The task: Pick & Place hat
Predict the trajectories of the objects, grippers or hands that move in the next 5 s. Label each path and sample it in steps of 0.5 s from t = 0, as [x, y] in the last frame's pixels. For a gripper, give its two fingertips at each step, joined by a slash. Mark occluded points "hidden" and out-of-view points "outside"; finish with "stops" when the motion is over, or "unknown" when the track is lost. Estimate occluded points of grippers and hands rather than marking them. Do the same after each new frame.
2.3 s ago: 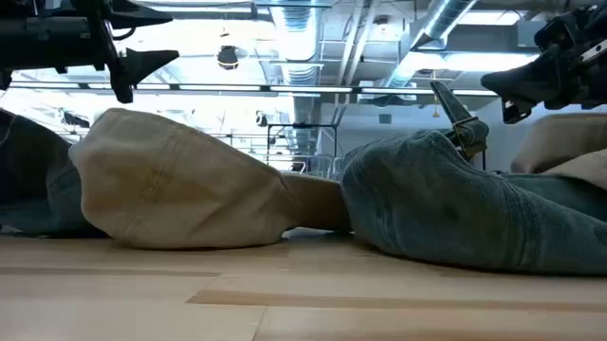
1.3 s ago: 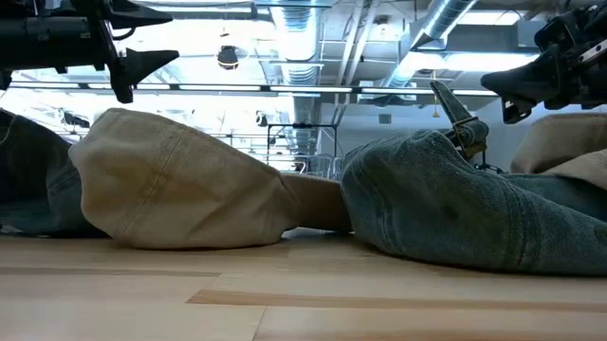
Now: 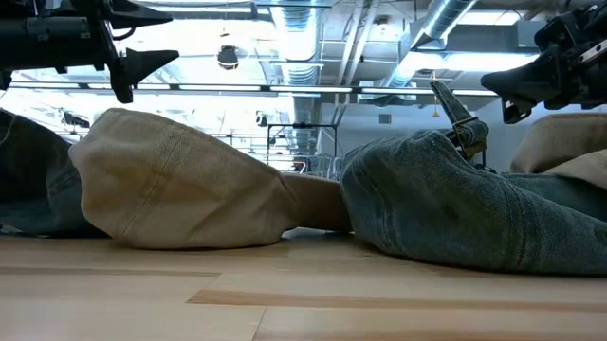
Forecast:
robot's left gripper: [180, 53]/[174, 21] [180, 53]/[174, 21] [180, 53]/[174, 21] [180, 53]/[174, 21] [186, 91]/[167, 61] [178, 117]/[156, 83] [186, 71]/[157, 35] outside outside outside outside
robot's right gripper: [482, 83]/[482, 83] [482, 83]/[482, 83] [482, 83]/[482, 83] [481, 82]/[481, 82] [484, 43]/[484, 43] [492, 14]/[492, 14] [465, 24]/[465, 24] [437, 57]/[437, 57] [481, 91]/[470, 97] [497, 131]/[486, 135] [530, 155]/[513, 157]

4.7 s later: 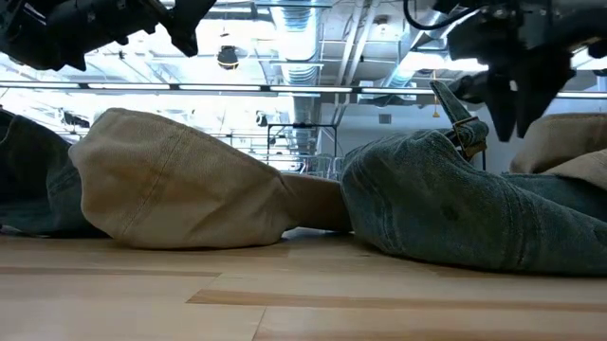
tan baseball cap: [567, 156] [567, 156] [560, 163] [552, 170] [544, 86] [520, 19] [432, 20] [398, 28] [399, 38] [399, 40] [393, 47]
green denim cap: [471, 204] [471, 204] [461, 205] [451, 206] stops
robot's right gripper: [522, 138]/[507, 141] [537, 170]/[519, 171] [532, 181]/[513, 180] [563, 176]/[562, 176] [572, 97]/[572, 98] outside [442, 37]/[443, 37] [436, 63]/[436, 63] [442, 78]/[442, 78] [445, 76]/[445, 77] [441, 88]/[441, 88]

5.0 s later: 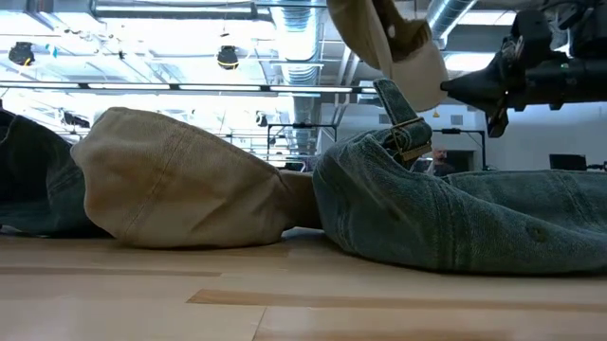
tan baseball cap: [393, 47] [394, 46] [394, 46] [396, 41] [404, 28] [409, 29] [405, 33] [400, 36] [399, 35] [414, 21] [418, 24]
robot's right gripper: [441, 88]/[441, 88] [441, 86]/[441, 86] [441, 86]/[441, 86] [442, 79]/[442, 80] [451, 52]/[451, 52] [452, 53]/[451, 53] [446, 66]/[446, 67] [446, 66]/[446, 66] [446, 65]/[446, 65] [457, 36]/[457, 36] [459, 35]/[459, 35]

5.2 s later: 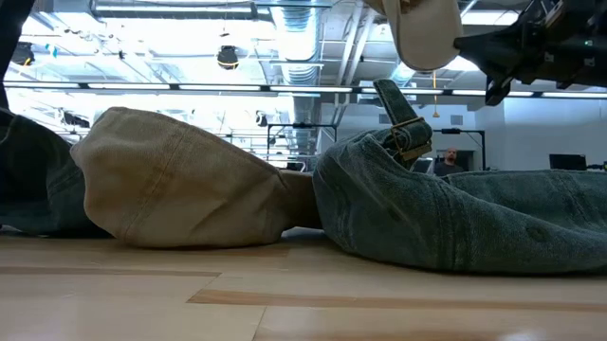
tan baseball cap: [419, 26] [408, 32] [401, 36] [403, 35] [405, 34] [403, 36] [401, 38] [401, 39] [409, 32] [428, 23] [400, 36]
robot's left gripper: outside outside outside outside outside outside outside outside outside [298, 34]/[306, 7] [313, 41]/[320, 13]
robot's right gripper: [455, 44]/[455, 45] [450, 56]/[450, 56] [448, 64]/[448, 64] [448, 63]/[448, 63] [453, 53]/[453, 53] [452, 57]/[451, 57] [450, 63]/[450, 63] [450, 66]/[450, 66] [451, 56]/[451, 56] [456, 34]/[456, 34] [443, 73]/[443, 74]

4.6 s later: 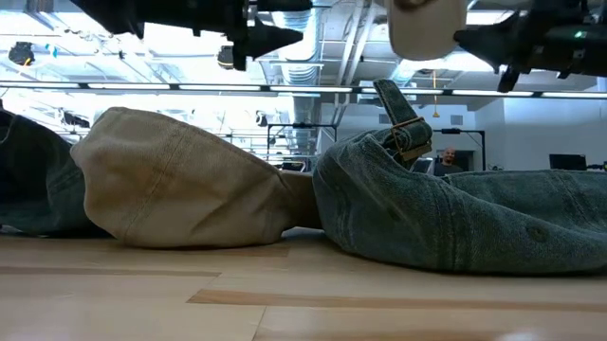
tan baseball cap: [426, 25] [393, 38] [369, 43] [353, 37] [339, 39] [336, 42] [329, 54] [331, 56] stops
robot's left gripper: [305, 34]/[313, 5] [313, 41]/[320, 13] [310, 45]/[319, 19] [308, 47]/[318, 21] [308, 49]/[315, 34] [309, 47]/[310, 46] [299, 71]/[299, 71] [297, 82]/[298, 82] [306, 76]/[306, 75] stops
robot's right gripper: [454, 39]/[454, 39] [439, 75]/[439, 75] [418, 57]/[418, 57] [397, 50]/[397, 51] [388, 50]/[388, 50] [385, 50]/[387, 52] [388, 42]/[393, 51] outside outside outside/[334, 7] [338, 12]/[338, 26]

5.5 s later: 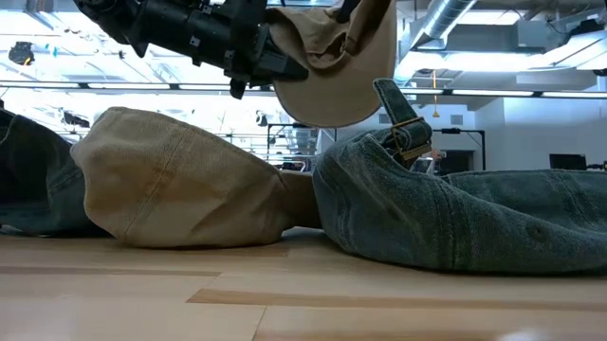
tan baseball cap: [334, 59] [335, 59] [359, 74] [365, 94] [366, 120] [368, 146] [364, 159] hidden hidden hidden hidden
robot's left gripper: [306, 76]/[307, 75] [306, 76]/[308, 73] [305, 76]/[311, 63] [305, 77]/[312, 62] [305, 77]/[312, 62] [305, 76]/[312, 61] [305, 77]/[312, 62] [304, 79]/[312, 65] stops
robot's right gripper: [340, 23]/[340, 24] [342, 14]/[342, 15] [347, 16]/[347, 17] [357, 41]/[357, 41] [363, 62]/[363, 62] [361, 110]/[361, 110] [361, 134]/[361, 134] [356, 140]/[356, 140] [352, 151]/[351, 151] stops

